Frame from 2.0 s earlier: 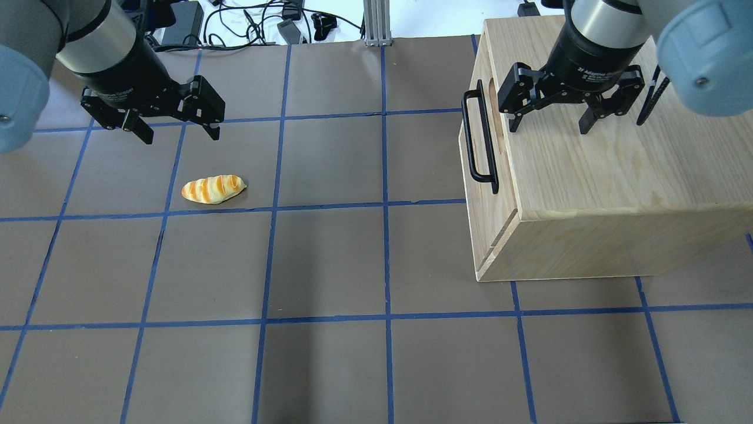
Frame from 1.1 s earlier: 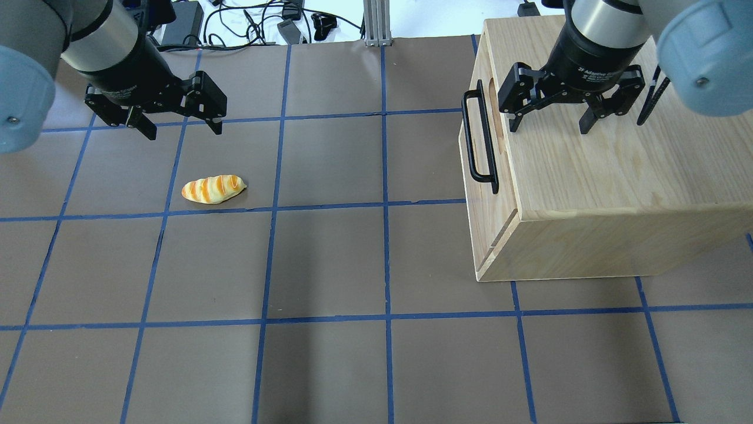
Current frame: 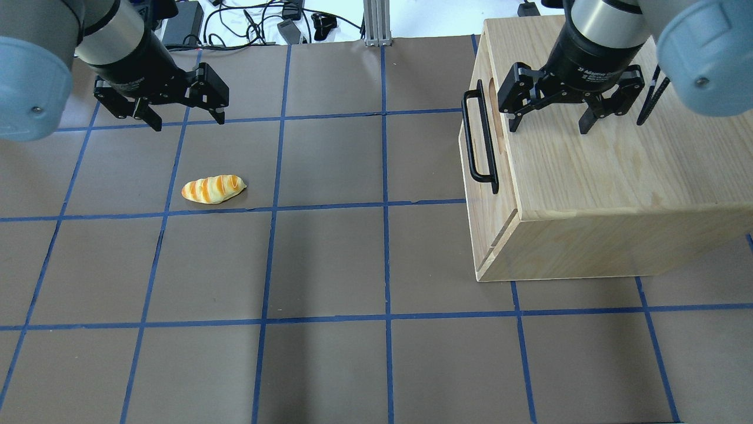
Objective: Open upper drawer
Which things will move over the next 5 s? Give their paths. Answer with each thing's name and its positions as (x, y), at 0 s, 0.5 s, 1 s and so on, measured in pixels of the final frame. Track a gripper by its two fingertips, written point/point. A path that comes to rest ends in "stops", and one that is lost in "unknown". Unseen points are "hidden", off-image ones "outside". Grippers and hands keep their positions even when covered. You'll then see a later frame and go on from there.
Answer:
wooden upper drawer with black handle: (552, 135) (552, 135) (552, 135) (552, 135) (552, 135) (552, 135) (552, 135) (551, 136) (545, 137) (534, 136) (524, 136)
robot's left gripper: (198, 115)/(252, 104) (276, 109)/(327, 96) (348, 115)/(399, 101) (399, 125)/(449, 107) (421, 142)/(472, 124) (429, 151)/(479, 132) (428, 154)/(477, 135) (427, 157)/(475, 139) (418, 156)/(466, 139) (411, 152)/(460, 135) (398, 152)/(447, 135)

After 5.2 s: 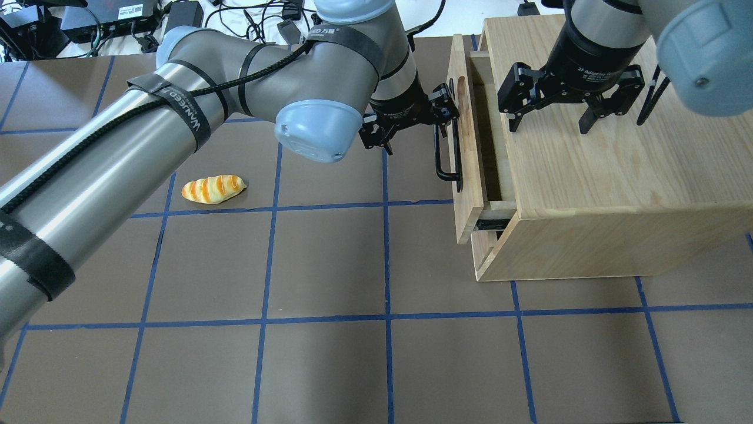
wooden upper drawer with black handle: (520, 135) (507, 134) (494, 133) (479, 132) (464, 132) (453, 132) (446, 132) stops
robot's left gripper: (393, 151)/(441, 134) (377, 148)/(425, 131) (356, 145)/(404, 128) (346, 145)/(394, 127) (337, 145)/(384, 127) (331, 145)/(379, 128) (322, 144)/(370, 127) (318, 137)/(368, 118) (291, 109)/(345, 91) (197, 88)/(255, 85) (136, 104)/(199, 106)

